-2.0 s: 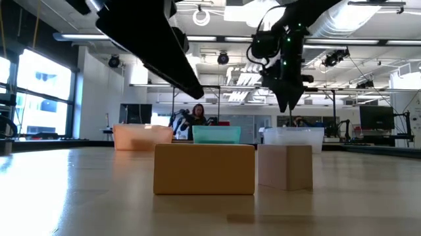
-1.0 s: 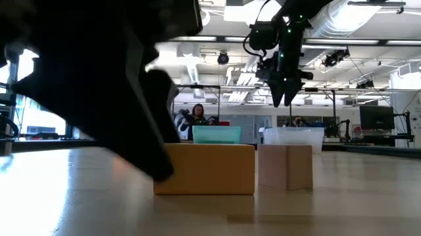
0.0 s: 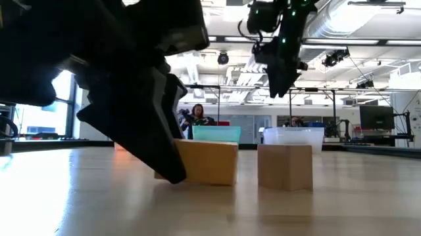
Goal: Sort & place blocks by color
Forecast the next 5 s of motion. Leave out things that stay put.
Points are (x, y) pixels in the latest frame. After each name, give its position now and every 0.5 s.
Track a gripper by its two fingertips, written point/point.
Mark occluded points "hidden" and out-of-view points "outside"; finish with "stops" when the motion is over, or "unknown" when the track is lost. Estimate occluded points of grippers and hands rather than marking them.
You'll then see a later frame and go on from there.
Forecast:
orange rectangular block: (196, 162) (170, 118) (151, 92) (146, 102) (147, 117) (145, 142) stops
robot's left gripper: (189, 170)/(184, 176) (163, 124)/(160, 127) (146, 95)/(147, 96) (138, 104)/(141, 105) (141, 118)/(145, 119) (134, 112)/(141, 111) (110, 95)/(115, 91) (63, 89)/(67, 76) outside/(0, 59) outside outside
robot's right gripper: (273, 99)/(280, 98) (271, 81)/(277, 82) (273, 74)/(277, 76) (271, 68)/(276, 72) (267, 65)/(273, 70) (267, 65)/(273, 70) (267, 65)/(273, 70) (266, 65)/(272, 70) (265, 64)/(271, 70) (263, 64)/(269, 69) (262, 63)/(268, 68)

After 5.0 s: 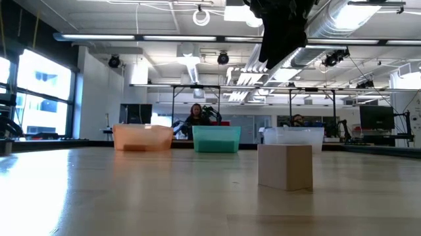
robot's left gripper: outside outside outside outside outside outside (30, 91)/(23, 89) (113, 40)/(108, 36) outside outside outside
robot's right gripper: (262, 63)/(268, 68) (261, 62)/(267, 68) (261, 62)/(267, 68) (261, 62)/(267, 68) (256, 57)/(261, 65) (261, 35)/(261, 51) outside outside outside outside outside

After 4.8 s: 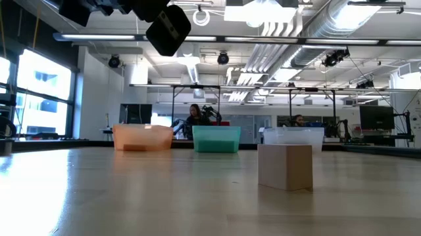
green block: hidden hidden hidden (216, 73) (217, 96) (218, 119) (220, 136) (220, 146) stops
robot's left gripper: outside (206, 12)/outside (207, 90)/(208, 82) (193, 112)/(194, 106) (177, 122)/(179, 122) (171, 127)/(172, 128) (169, 128)/(170, 129) (163, 132)/(164, 133) (159, 134)/(160, 136) stops
robot's right gripper: outside outside (204, 54)/(201, 52) (213, 77)/(215, 75) (213, 89)/(217, 90) (212, 121)/(216, 122) (213, 124)/(222, 127) (216, 94)/(225, 102) (238, 76)/(237, 92) (294, 38)/(260, 63) (293, 64)/(249, 80)

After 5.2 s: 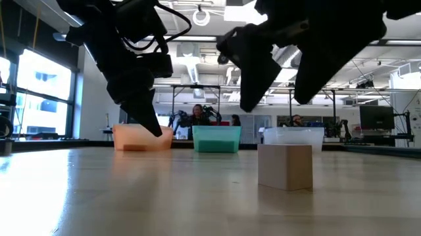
beige block: (285, 167) (285, 167) (282, 164) (259, 112) (259, 81) (280, 94) (287, 121) (289, 143) stops
robot's left gripper: (159, 134)/(160, 135) (159, 134)/(160, 135) (159, 134)/(160, 135) (169, 128)/(168, 127) (173, 72)/(171, 65) (148, 24)/(143, 14) (122, 38)/(115, 25) (111, 56)/(102, 44) (110, 57)/(101, 48) (113, 62)/(106, 56) (113, 62)/(106, 56)
robot's right gripper: (293, 99)/(247, 107) (309, 171)/(257, 167) (291, 173)/(270, 171) (257, 116)/(250, 115) (255, 83)/(255, 81) (276, 97)/(279, 95) (285, 124)/(289, 123) (284, 123)/(293, 120) (263, 81)/(271, 84) (282, 57)/(282, 69) (306, 68)/(299, 81)

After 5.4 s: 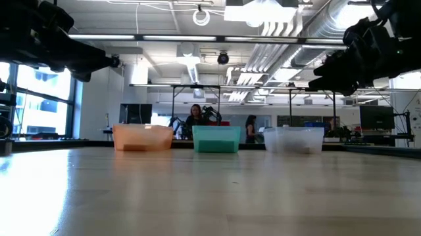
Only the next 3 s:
robot's right gripper: (312, 73)/(308, 84) (312, 80)/(315, 89) (317, 100)/(319, 102) stops

